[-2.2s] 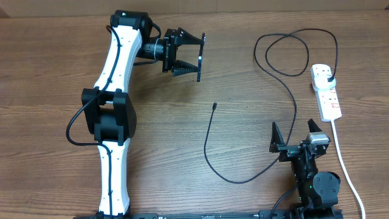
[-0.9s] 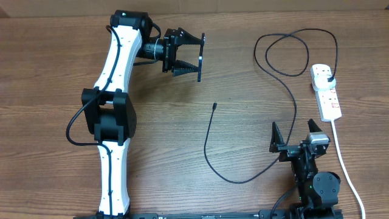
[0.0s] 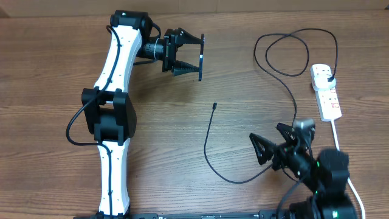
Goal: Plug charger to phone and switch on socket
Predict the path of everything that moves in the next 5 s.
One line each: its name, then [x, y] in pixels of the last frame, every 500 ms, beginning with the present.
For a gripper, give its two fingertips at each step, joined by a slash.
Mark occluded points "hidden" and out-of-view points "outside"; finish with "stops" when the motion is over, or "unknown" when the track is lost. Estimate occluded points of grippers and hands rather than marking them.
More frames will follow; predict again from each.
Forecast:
robot's right gripper: [251, 135]/[276, 124] [237, 123]/[254, 113] [249, 87]/[271, 87] [212, 87]/[243, 85] [201, 72]/[234, 74] [200, 70]/[231, 72] [199, 69]/[229, 71] [192, 67]/[220, 69] [191, 65]/[215, 66] [194, 63]/[215, 63] [190, 66]/[207, 65]

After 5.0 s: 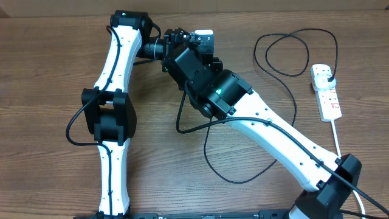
robot's left gripper: [201, 65]/[203, 42] [201, 65]/[203, 42] [201, 65]/[203, 42] [201, 65]/[203, 42] [200, 65]/[202, 41] [200, 64]/[203, 33] [189, 73]/[202, 50] [193, 71]/[203, 44] [194, 69]/[203, 41] [194, 62]/[203, 35] [198, 58]/[204, 28]
robot's right gripper: [190, 66]/[207, 65] [194, 66]/[207, 65] [197, 65]/[205, 65] [199, 65]/[203, 65] [202, 65]/[202, 65] [203, 64]/[203, 64] [227, 54]/[227, 54] [229, 54]/[229, 54] [227, 56]/[227, 56] [225, 56]/[225, 56] [224, 54]/[224, 54]

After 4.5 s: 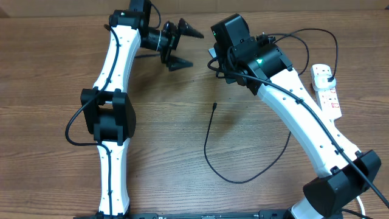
Galaxy smartphone: [224, 58] [221, 52] [218, 47] [212, 47] [211, 48] [214, 49] [210, 49] [210, 50] [205, 46] [199, 42] [179, 55]
robot's left gripper: [194, 62]/[203, 35] [198, 58]/[204, 28] [202, 55]/[205, 28] [206, 52]/[209, 31] [209, 52]/[212, 34] [209, 51]/[212, 34] [209, 50]/[211, 36] [210, 45]/[211, 41] [210, 44]/[210, 43] [197, 39]/[197, 39] [177, 56]/[177, 56]
robot's right gripper: [225, 56]/[225, 56] [224, 54]/[224, 54] [219, 51]/[219, 51] [214, 52]/[214, 52] [212, 52]/[212, 52] [215, 52]/[215, 52] [212, 53]/[212, 53] [212, 52]/[212, 52] [207, 41]/[210, 63] [247, 39]/[268, 68] [241, 84]/[268, 97]

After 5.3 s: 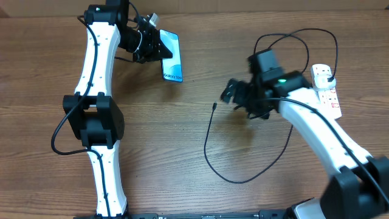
Galaxy smartphone: [171, 56] [168, 56] [168, 57] [168, 57] [168, 57] [168, 56] [168, 56] [168, 56] [168, 56] [174, 43] [180, 29]
black charger cable plug: [215, 106] [215, 106] hidden hidden hidden hidden hidden hidden hidden hidden [196, 79]
robot's left gripper: [171, 56]/[171, 56] [169, 56]/[169, 56] [168, 56]/[168, 56] [168, 56]/[168, 56] [168, 56]/[168, 56] [168, 56]/[168, 56] [168, 56]/[168, 56] [168, 56]/[168, 55] [168, 56]/[168, 55] [178, 41]/[178, 41] [180, 28]/[180, 28]
robot's right gripper: [222, 99]/[249, 109] [212, 105]/[235, 111] [209, 107]/[225, 110] [210, 110]/[223, 112] [210, 110]/[220, 112] [212, 110]/[218, 111] [212, 111]/[217, 112] [212, 112]/[216, 112] [214, 112]/[214, 112] [210, 105]/[210, 105] [196, 87]/[196, 87]

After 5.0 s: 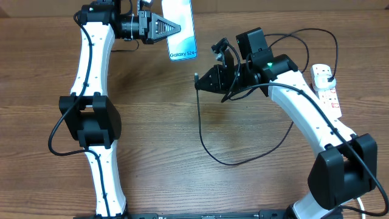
Galaxy smartphone: [180, 29] [180, 30] [191, 38] [190, 36] stops
black charger cable plug: [196, 79] [192, 81] [191, 81] [193, 75] [195, 72] [195, 72] [194, 72] stops
robot's left gripper: [180, 28]/[180, 28] [181, 29]/[181, 29] [190, 37]/[190, 37] stops
robot's right gripper: [197, 87]/[197, 87] [192, 90]/[192, 90] [192, 90]/[192, 90] [194, 83]/[194, 83] [196, 81]/[196, 81] [195, 82]/[195, 82] [194, 81]/[194, 81] stops

